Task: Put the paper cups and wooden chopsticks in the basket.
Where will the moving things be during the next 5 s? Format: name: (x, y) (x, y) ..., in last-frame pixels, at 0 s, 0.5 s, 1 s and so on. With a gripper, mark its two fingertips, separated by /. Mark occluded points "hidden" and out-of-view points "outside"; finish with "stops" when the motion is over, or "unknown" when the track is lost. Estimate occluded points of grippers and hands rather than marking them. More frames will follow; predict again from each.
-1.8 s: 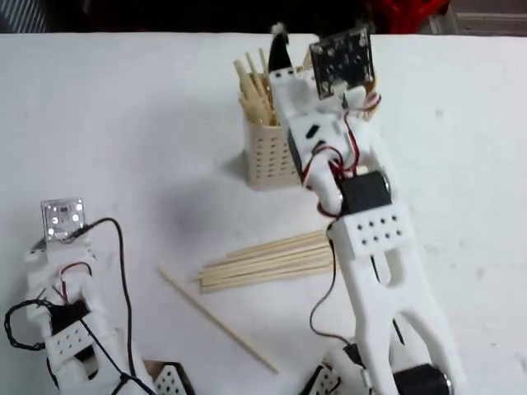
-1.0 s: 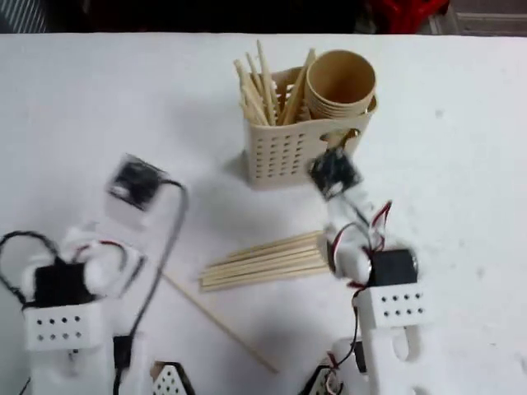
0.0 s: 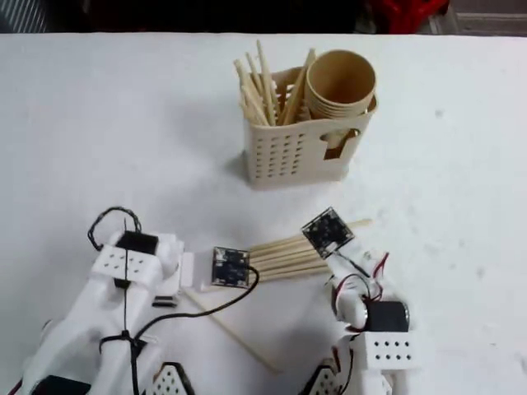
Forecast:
wooden chopstick: (218, 319) (218, 319) (218, 322) (214, 294) (230, 257) (250, 204) (269, 151) (289, 97) (284, 98) (274, 112) (268, 120)
wooden chopstick: (300, 238) (300, 238) (300, 238) (300, 238) (300, 238) (300, 238) (300, 238) (300, 238) (293, 239) (284, 240) (277, 240)
left gripper: (188, 281)/(186, 306) (191, 286)/(189, 309) (201, 302)/(200, 311) (202, 291)/(203, 300) (219, 256)/(221, 264) (242, 199)/(246, 205) (263, 138)/(271, 142) (284, 78)/(296, 78) (279, 120)/(290, 125) (267, 187)/(277, 199) (263, 230)/(271, 247)
right gripper: (329, 265)/(348, 251) (330, 264)/(350, 250) (330, 264)/(350, 250) (330, 264)/(350, 250) (336, 263)/(356, 250) (340, 263)/(360, 250) (341, 263)/(360, 251) (341, 263)/(361, 251) (347, 261)/(368, 251) (355, 259)/(376, 252) (358, 261)/(380, 254)

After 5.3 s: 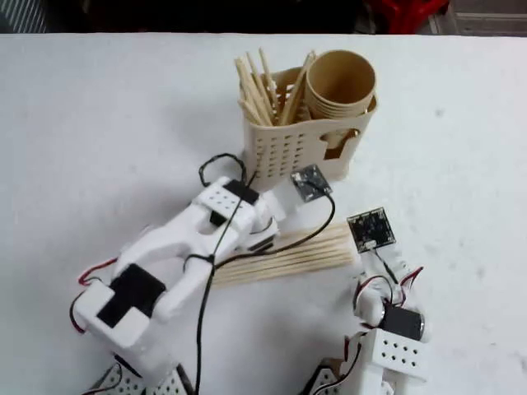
wooden chopstick: (276, 238) (276, 235) (276, 235) (281, 216) (286, 204) (265, 228) (250, 240) (245, 234) (241, 229) (234, 226) (229, 214)
left gripper: (270, 230)/(277, 245) (270, 228)/(276, 243) (271, 231)/(274, 239) (270, 221)/(273, 229) (263, 207)/(266, 216) (242, 230)/(245, 238) (233, 240)/(236, 249) (241, 230)/(245, 240) (250, 220)/(254, 232) (258, 214)/(261, 223) (257, 201)/(259, 209)

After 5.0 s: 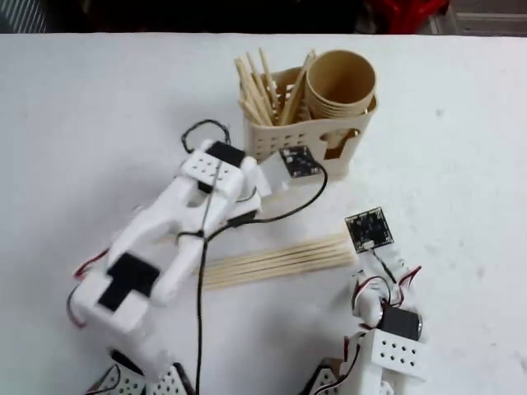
wooden chopstick: (229, 214) (247, 191) (292, 64) (281, 69) hidden (265, 113) stops
left gripper: (257, 201)/(259, 209) (270, 165)/(275, 171) (303, 18)/(316, 22) (290, 13)/(302, 13) (278, 59)/(301, 61) (276, 205)/(284, 219) (279, 238)/(283, 253) (280, 236)/(284, 251) (279, 237)/(283, 249) (278, 239)/(281, 248) (275, 225)/(279, 238)

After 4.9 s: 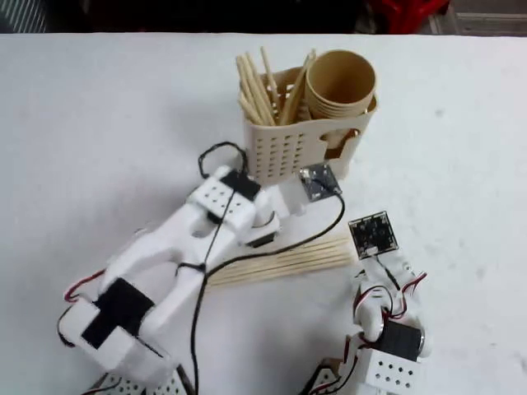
wooden chopstick: (276, 250) (276, 250) (276, 250) (274, 237) (273, 230) (273, 230) (273, 230) (270, 219) stops
wooden chopstick: (272, 256) (272, 256) (272, 256) (271, 243) (270, 235) (270, 236) (270, 236) (269, 225) stops
wooden chopstick: (263, 264) (263, 264) (263, 264) (263, 264) (263, 264) (263, 264) (263, 263) (263, 230) stops
wooden chopstick: (274, 266) (274, 266) (274, 266) (274, 266) (274, 266) (274, 266) (274, 266) (272, 235) stops
wooden chopstick: (275, 271) (275, 271) (275, 271) (275, 271) (275, 271) (275, 271) (275, 271) (274, 239) stops
wooden chopstick: (276, 276) (276, 276) (276, 276) (276, 276) (276, 276) (276, 276) (278, 280) (278, 280) (278, 280) (278, 280) (275, 263)
left gripper: (275, 222)/(279, 235) (275, 239)/(278, 251) (273, 225)/(277, 239) (274, 223)/(278, 235) (275, 227)/(279, 239) (274, 242)/(278, 257) (275, 259)/(278, 274) (263, 219)/(267, 233) (271, 249)/(275, 264) (270, 260)/(273, 275) (268, 244)/(272, 258)

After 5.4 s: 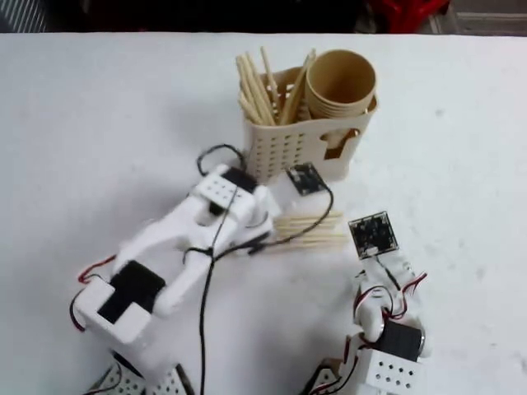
wooden chopstick: (270, 219) (270, 219) (270, 219) (269, 217) (268, 215) (266, 215) (263, 212) (268, 156) (284, 57) (279, 64) (285, 97)
left gripper: (266, 230)/(271, 245) (272, 214)/(277, 229) (281, 198)/(286, 213) (283, 202)/(287, 214) (285, 205)/(288, 216) (285, 208)/(288, 217) (284, 201)/(287, 209) (287, 128)/(293, 135) (292, 7)/(304, 9) (280, 4)/(296, 5) (281, 88)/(299, 97)

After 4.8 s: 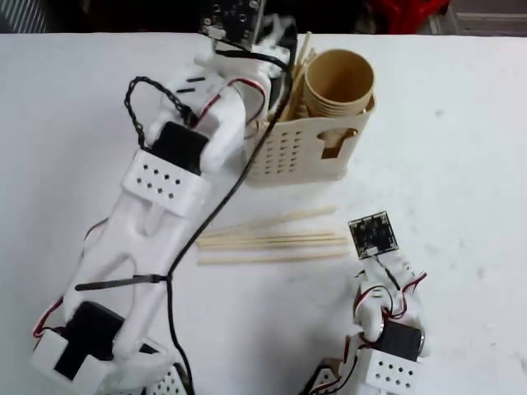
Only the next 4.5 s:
wooden chopstick: (267, 222) (267, 222) (267, 222) (264, 219) (261, 216) (262, 198) (275, 118) (285, 61) (287, 101) hidden
left gripper: (268, 15)/(293, 18) (301, 197)/(309, 216) (290, 212)/(295, 227) (289, 208)/(294, 221) (289, 205)/(292, 215) (290, 181)/(294, 189) (297, 81)/(306, 84) (297, 0)/(312, 0) (266, 0)/(294, 0) (259, 16)/(289, 21)

